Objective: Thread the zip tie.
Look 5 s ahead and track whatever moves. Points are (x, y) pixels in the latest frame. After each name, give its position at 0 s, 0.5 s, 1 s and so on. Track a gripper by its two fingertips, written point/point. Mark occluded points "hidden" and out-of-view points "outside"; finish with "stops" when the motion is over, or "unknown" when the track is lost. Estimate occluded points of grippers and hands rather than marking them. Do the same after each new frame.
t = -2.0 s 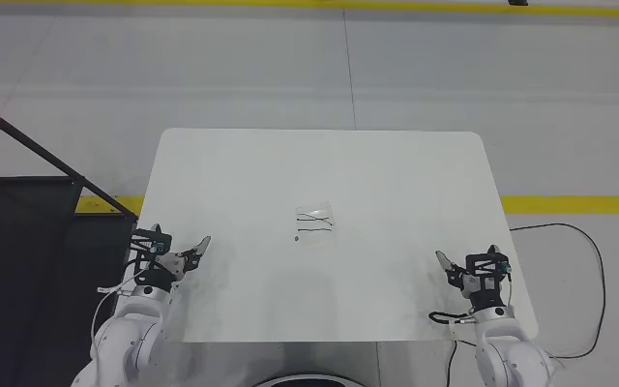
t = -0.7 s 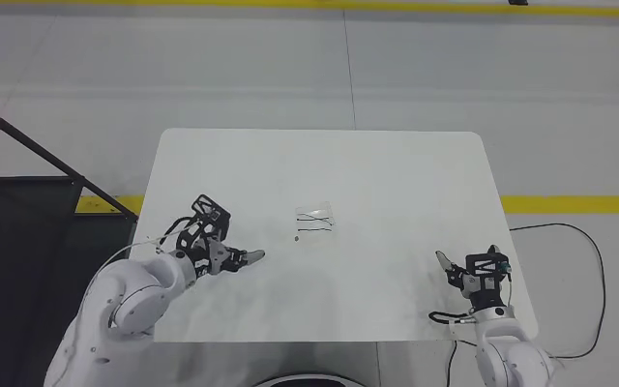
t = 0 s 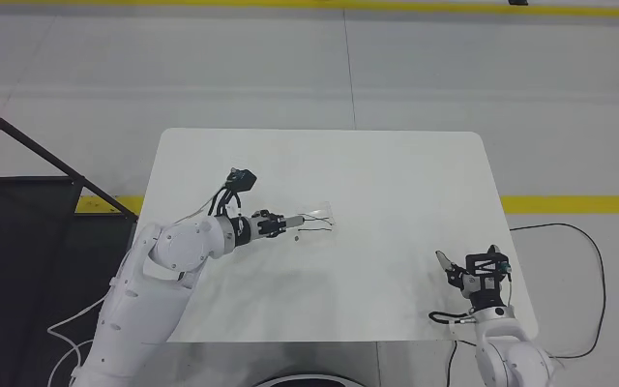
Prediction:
black zip tie: (313, 219) (313, 219) (313, 219) (313, 219) (313, 219) (314, 218) (312, 217) (303, 224) (304, 228) (313, 236) (326, 237)
robot's left gripper: (267, 219)/(305, 219) (268, 218)/(306, 203) (281, 216)/(306, 207) (290, 216)/(306, 211) (294, 216)/(306, 213) (297, 216)/(302, 214) (296, 212)/(296, 212) (283, 219)/(284, 220) (283, 221)/(284, 222) (295, 228)/(295, 229) (307, 228)/(307, 228)
robot's right gripper: (435, 253)/(496, 248) (435, 253)/(496, 248) (435, 253)/(496, 248) (435, 253)/(496, 248) (435, 253)/(496, 248) (435, 253)/(496, 248) (435, 253)/(496, 248) (418, 256)/(476, 241) (385, 276)/(427, 236) (378, 295)/(402, 243) (371, 290)/(371, 243)

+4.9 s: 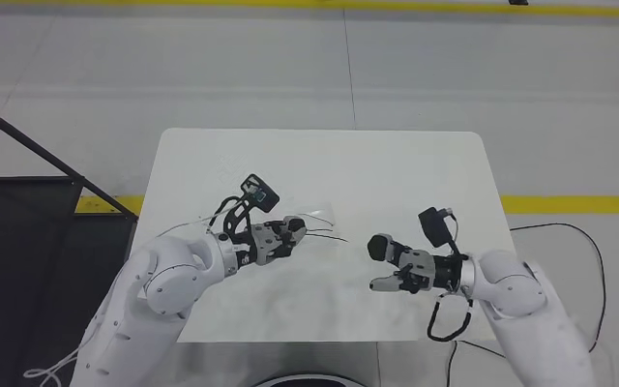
black zip tie: (325, 236) (329, 243) (332, 249) (336, 246) (340, 238) (344, 229) (343, 227) (341, 226) stops
robot's left gripper: (307, 228)/(307, 228) (312, 233)/(312, 233) (316, 240)/(316, 241) (316, 241)/(317, 241) (312, 223)/(322, 235) (294, 200)/(325, 233) (297, 200)/(329, 233) (311, 199)/(328, 230) (328, 197)/(337, 209) stops
robot's right gripper: (373, 288)/(370, 242) (368, 281)/(369, 240) (350, 268)/(351, 241) (337, 255)/(337, 254) (337, 252)/(337, 252) (349, 233)/(349, 232) (346, 232)/(346, 232) (342, 218)/(342, 218) (334, 224)/(334, 224) stops

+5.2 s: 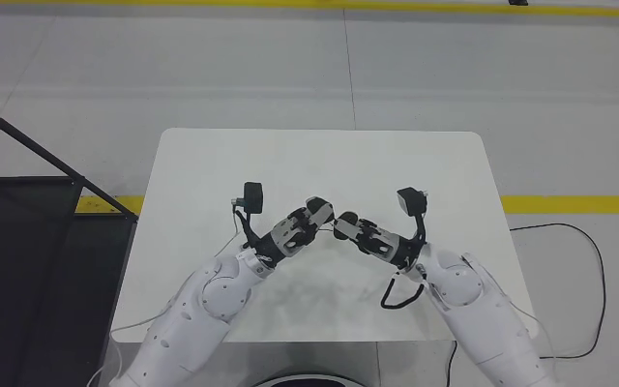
black zip tie: (338, 223) (311, 221) (285, 219) (259, 217) (256, 214) (253, 211) (248, 211) (242, 210) stops
robot's left gripper: (331, 203)/(332, 204) (330, 203)/(331, 203) (297, 194)/(297, 194) (251, 202)/(251, 202) (247, 200)/(247, 201) (245, 195)/(245, 195) (230, 196)/(230, 196) stops
robot's right gripper: (335, 221)/(335, 221) (334, 220)/(334, 220) (332, 220)/(343, 203) (324, 233)/(345, 207) (285, 249)/(334, 214) (283, 255)/(329, 215) (283, 239)/(312, 213) (288, 236)/(310, 218) (291, 234)/(308, 221) (295, 231)/(305, 223) (297, 230)/(303, 225)

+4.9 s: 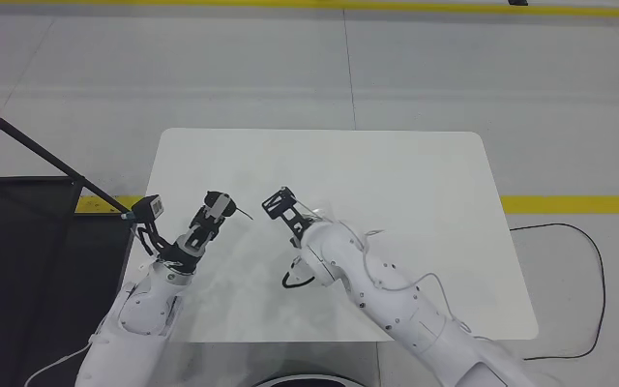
black zip tie: (238, 209) (243, 209) (259, 208) (273, 209) (286, 221) (298, 236) (303, 243) (306, 248) stops
black zip tie: hidden hidden hidden hidden (314, 240) (323, 250) (323, 254) (321, 256) (319, 256) stops
robot's left gripper: (227, 193)/(227, 193) (231, 193)/(231, 193) (260, 190)/(260, 190) (274, 192)/(274, 192) (289, 207)/(289, 207) (309, 229)/(309, 229) (316, 235)/(316, 236) stops
robot's right gripper: (297, 229)/(303, 225) (300, 225)/(301, 225) (306, 220)/(306, 220) (301, 233)/(301, 232) (297, 226)/(297, 226) (312, 239)/(313, 238) (304, 241)/(305, 240) (307, 243)/(308, 242) (307, 237)/(307, 236) stops

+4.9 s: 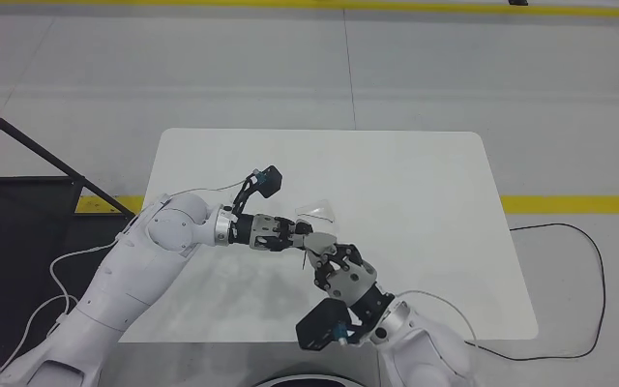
black zip tie: (315, 253) (316, 253) (317, 253) (315, 254) (311, 258) (307, 261) (310, 258) (316, 251) (323, 244) (324, 233) (318, 238)
robot's right gripper: (303, 236)/(304, 235) (304, 235)/(305, 235) (305, 234)/(306, 233) (305, 234)/(306, 233) (305, 232)/(306, 232) (300, 241)/(300, 241) (291, 253)/(292, 252) (294, 256)/(294, 255) (305, 235)/(305, 234) (326, 215)/(327, 215) (305, 224)/(305, 224)

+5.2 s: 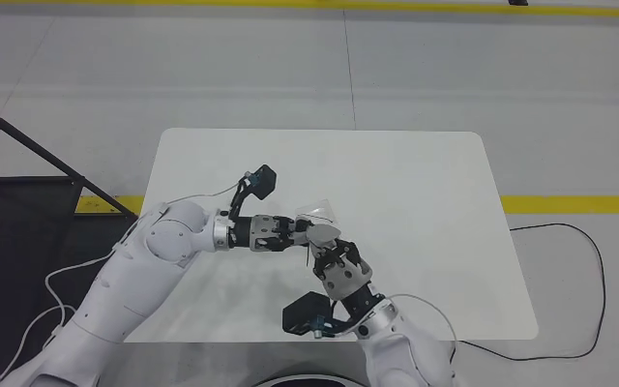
black zip tie: (309, 248) (309, 245) (310, 250) (311, 255) (311, 258) (312, 262) (311, 260) (308, 251) stops
robot's left gripper: (317, 234)/(317, 234) (317, 232)/(317, 232) (319, 240)/(319, 240) (318, 237)/(318, 238) (319, 241)/(319, 241) (322, 251)/(322, 251) (321, 248)/(321, 248) (317, 237)/(317, 237) (316, 233)/(316, 233) stops
robot's right gripper: (309, 226)/(309, 226) (319, 223)/(319, 223) (317, 218)/(318, 218) (308, 216)/(308, 216) (323, 210)/(324, 210) (322, 208)/(323, 208) (322, 209)/(322, 208) (313, 214)/(323, 209) (298, 228)/(326, 212) (290, 273)/(326, 237) (321, 259)/(346, 238)

